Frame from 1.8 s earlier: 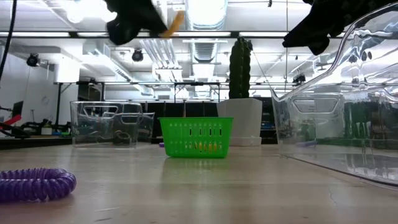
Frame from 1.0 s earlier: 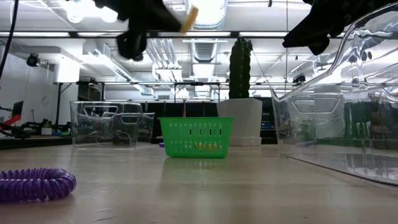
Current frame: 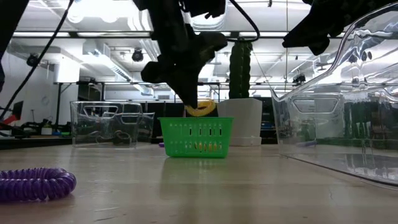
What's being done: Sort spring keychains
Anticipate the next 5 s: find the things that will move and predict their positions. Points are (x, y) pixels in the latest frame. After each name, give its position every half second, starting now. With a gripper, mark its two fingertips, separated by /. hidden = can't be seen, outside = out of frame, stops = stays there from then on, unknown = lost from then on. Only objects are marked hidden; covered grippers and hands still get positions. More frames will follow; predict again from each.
yellow spring keychain: (200, 108) (198, 121) (207, 117) (204, 128) (202, 142) (203, 146) stops
robot's left gripper: (191, 107)/(191, 107) (187, 119)/(188, 119) (200, 116)/(201, 116) (192, 125)/(194, 125) (192, 125)/(198, 124) (188, 84)/(194, 81) (167, 66)/(173, 64) (148, 70)/(154, 67) (151, 67)/(157, 64) stops
robot's right gripper: (283, 42)/(282, 46) (283, 42)/(282, 46) (283, 42)/(282, 46) (283, 42)/(282, 46) (283, 42)/(282, 46) (357, 43)/(350, 52) outside outside outside outside outside

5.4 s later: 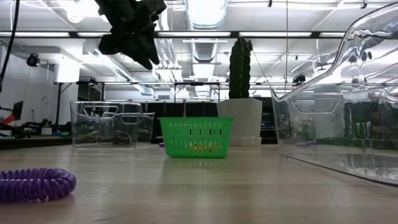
robot's left gripper: (151, 67)/(157, 63) (151, 67)/(157, 63) (151, 67)/(157, 63) (151, 67)/(157, 63) (150, 69)/(156, 65) (151, 68)/(156, 64) (150, 69)/(156, 64) (151, 69)/(156, 64) (170, 55)/(176, 48) (203, 7)/outside outside

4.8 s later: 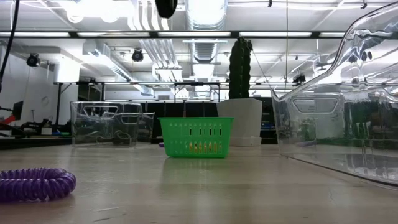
yellow spring keychain: hidden hidden hidden (227, 0) (226, 1) (226, 1) (218, 31) (211, 61) (203, 91) (205, 114) (206, 124)
robot's left gripper: outside outside outside outside (222, 3)/(222, 1) (222, 3)/(222, 2) (217, 10)/(218, 9) (190, 56)/(190, 56) (193, 92)/(194, 91) (194, 122)/(196, 121) (195, 125)/(198, 124)
robot's right gripper: outside outside outside outside outside outside outside outside outside/(274, 0) (270, 5)/(274, 5) (270, 6)/(274, 6)

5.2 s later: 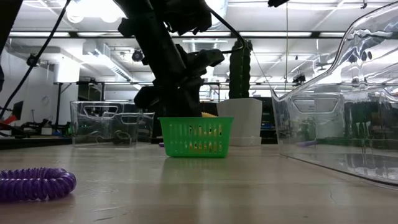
yellow spring keychain: (206, 124) (206, 131) (206, 143) stops
purple spring keychain: (307, 144) (307, 144) (307, 144) (307, 144) (307, 144) (307, 144) (307, 144) (307, 144) (307, 144) (308, 142) (310, 123)
robot's left gripper: (195, 125)/(198, 124) (194, 126)/(198, 124) (201, 108)/(213, 100) (199, 44)/(207, 33) (185, 24)/(193, 16) (184, 27)/(191, 19) (182, 31)/(189, 25) (181, 33)/(188, 28) stops
robot's right gripper: (270, 5)/(274, 6) (270, 5)/(273, 6) (269, 14)/(273, 15) (292, 63)/(296, 63) (307, 101)/(312, 101) (304, 120)/(311, 119) (306, 135)/(313, 133) (301, 143)/(307, 140) (303, 148)/(307, 145) (307, 145)/(308, 145) (301, 117)/(301, 117)

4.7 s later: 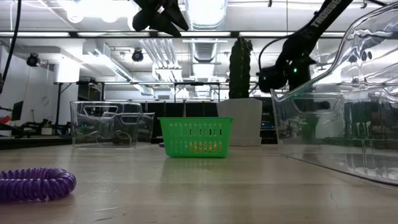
purple spring keychain: (310, 140) (311, 112) hidden hidden (337, 1) (327, 12) (335, 47) (340, 102) (337, 131) (332, 138) (335, 150)
large clear plastic bin: (345, 112) (345, 112) (345, 112) (345, 112) (345, 112) (345, 112) (344, 109) (341, 100) (340, 103) (340, 112) (340, 112)
robot's left gripper: (180, 35)/(187, 30) (180, 35)/(187, 30) (180, 35)/(187, 30) (180, 35)/(187, 30) (179, 40)/(186, 34) (171, 58)/(179, 53) (171, 59)/(179, 54) (172, 59)/(180, 54) (172, 59)/(180, 54) (172, 59)/(179, 54) (175, 60)/(182, 56)
robot's right gripper: (308, 140)/(308, 140) (296, 94)/(296, 94) outside outside outside (326, 3)/(326, 3) (353, 27)/(353, 27) (362, 111)/(362, 111) (333, 125)/(333, 125) (329, 119)/(327, 120) (305, 80)/(303, 82)

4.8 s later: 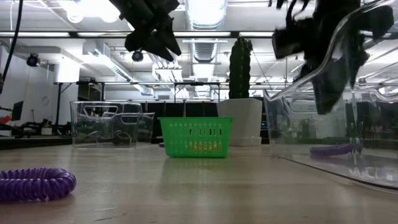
purple spring keychain: (170, 145) (170, 145) (170, 145) (170, 145) (170, 145) (170, 145) (170, 145) (171, 145) (172, 146) hidden (188, 80)
robot's left gripper: (172, 59)/(179, 54) (183, 81)/(190, 80) (180, 108)/(187, 108) (170, 123)/(176, 125) (160, 131)/(166, 134) (165, 136)/(170, 138) (164, 142)/(170, 145) (163, 148)/(168, 151) (166, 149)/(167, 149) (172, 128)/(172, 128) (184, 85)/(184, 85)
robot's right gripper: (326, 114)/(323, 116) (297, 32)/(296, 36) (298, 13)/(297, 18) (298, 15)/(297, 21) (309, 2)/(307, 7) outside/(308, 4) outside outside outside (322, 6)/(320, 10) (329, 27)/(325, 33)

